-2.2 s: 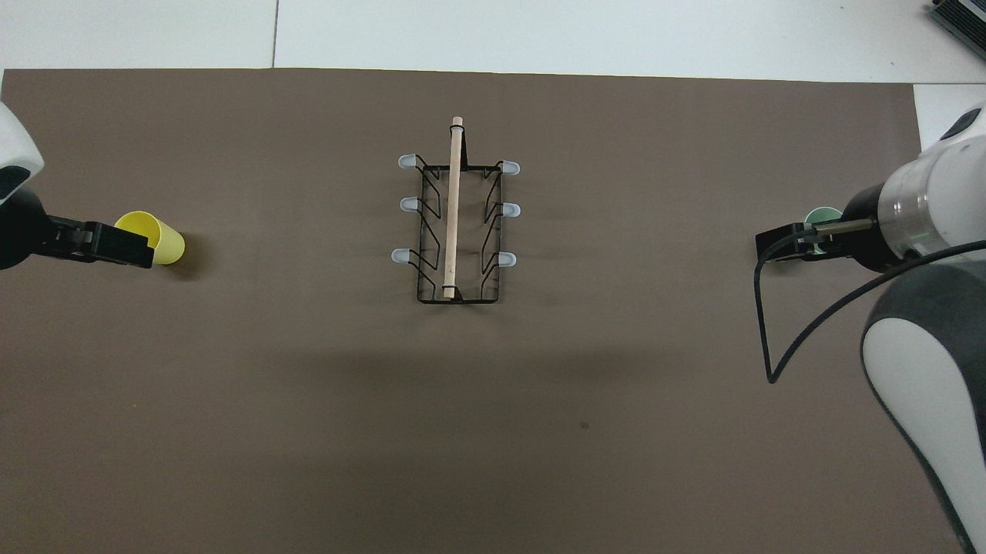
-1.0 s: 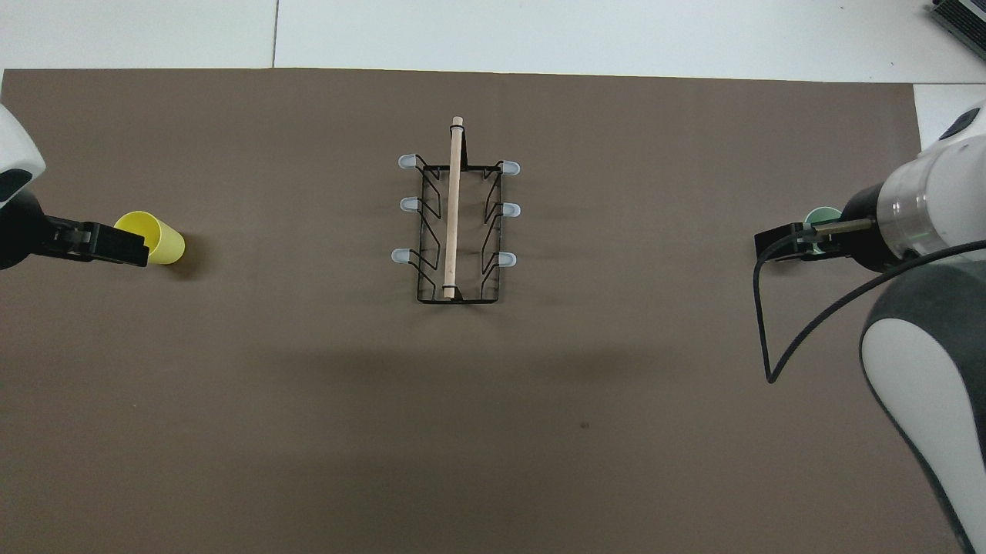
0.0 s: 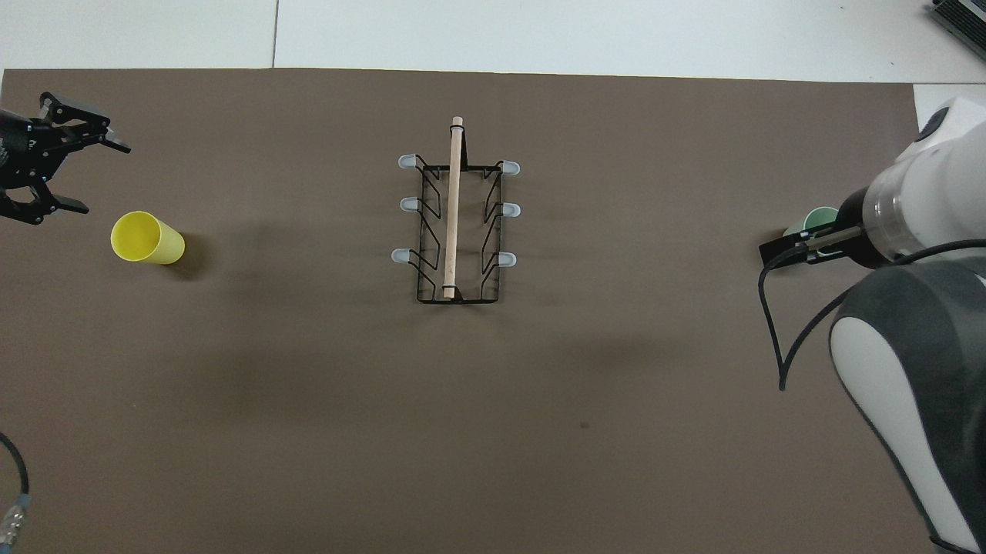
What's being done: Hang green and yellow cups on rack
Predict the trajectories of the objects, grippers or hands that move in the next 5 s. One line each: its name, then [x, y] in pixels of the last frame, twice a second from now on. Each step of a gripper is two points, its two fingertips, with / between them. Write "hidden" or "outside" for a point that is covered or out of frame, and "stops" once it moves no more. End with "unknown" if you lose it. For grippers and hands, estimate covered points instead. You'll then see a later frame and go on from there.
yellow cup: [148, 239] [148, 239] [148, 239] [148, 239] [148, 239] [148, 239] [152, 223] [157, 202] [159, 176] [188, 165] [262, 187]
robot's left gripper: [120, 148]/[81, 204] [111, 143]/[94, 202] [79, 172]/[74, 227] [93, 202]/[97, 254] [115, 225]/[126, 275] [146, 218]/[166, 263] [159, 212]/[177, 254] [161, 190]/[176, 225] [162, 149]/[168, 190] [171, 141]/[162, 183] [249, 147]/[226, 184]
robot's right gripper: [856, 239]/[776, 256] [844, 241]/[778, 280] [816, 226]/[792, 291] [777, 219]/[783, 282] [742, 232]/[755, 287] [740, 231]/[758, 282] [774, 224]/[796, 273] [795, 234]/[816, 281] [798, 230]/[823, 275] [805, 221]/[833, 264] [808, 220]/[836, 263]

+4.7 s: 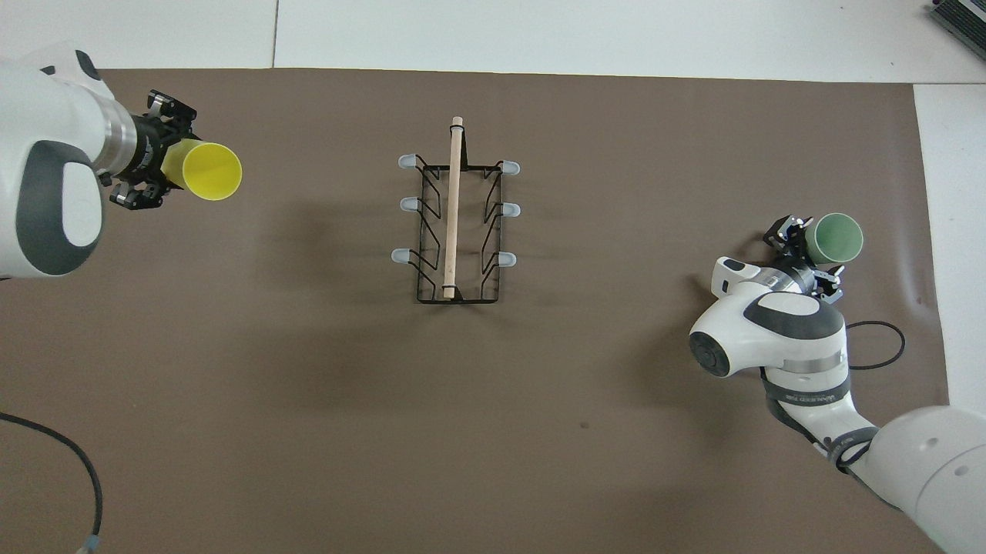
yellow cup: [202, 168] [297, 198] [337, 230] [371, 241] [392, 255] [404, 262] stops
green cup: [830, 240] [834, 242] [835, 246] [810, 248] hidden [682, 250] [629, 231] [620, 212] [624, 213] [630, 217] [595, 223]
robot's left gripper: [193, 140]/[178, 181] [280, 159]/[254, 194] [337, 197]/[308, 230] [375, 215]/[343, 245] [399, 228]/[366, 258] [415, 227]/[365, 270] [356, 205]/[293, 231] [250, 189]/[179, 201] [161, 219]/[80, 213] [136, 232]/[53, 222] [135, 235]/[52, 225]
robot's right gripper: [810, 220]/[838, 264] [812, 221]/[836, 257] [817, 227]/[833, 259] [781, 227]/[784, 265] [703, 238]/[690, 280] [683, 232]/[664, 275] [622, 210]/[604, 254] [604, 190]/[593, 238] [610, 191]/[600, 243] [609, 190]/[596, 244] [574, 195]/[557, 246]

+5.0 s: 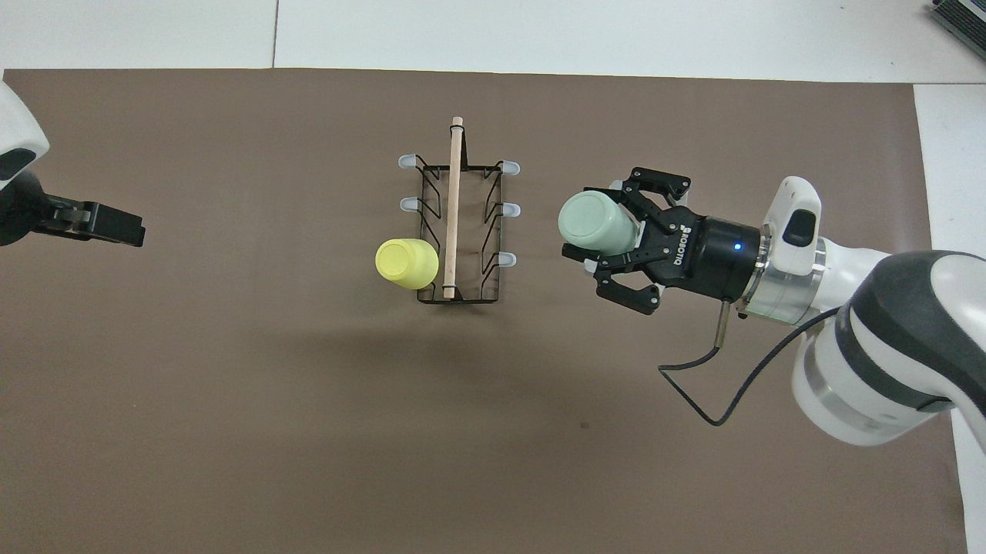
green cup: [598, 223] [563, 224] [529, 222] [502, 230] [492, 240] [493, 247] [496, 266] stops
robot's right gripper: [579, 195]/[563, 246] [538, 199]/[519, 247] [516, 194]/[495, 239] [487, 200]/[466, 243] [481, 213]/[462, 254] [481, 226]/[463, 267] [485, 240]/[468, 279] [495, 234]/[470, 291] [508, 212]/[480, 270] [542, 174]/[521, 243] [622, 173]/[617, 245]

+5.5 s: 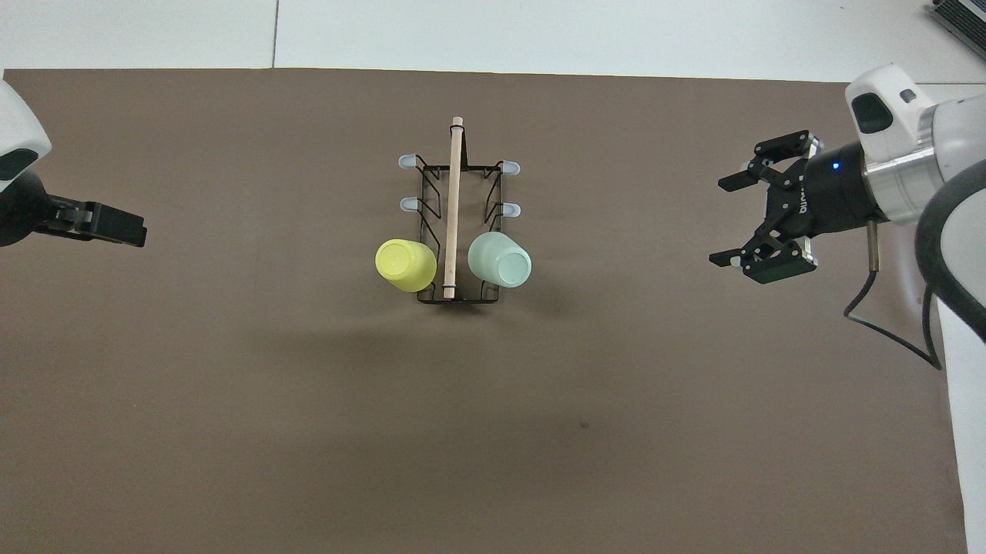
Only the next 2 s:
robot's right gripper: [734, 189]/[722, 256] [787, 211]/[765, 271] [803, 246]/[759, 284] [832, 247]/[784, 279] [859, 242]/[807, 270]

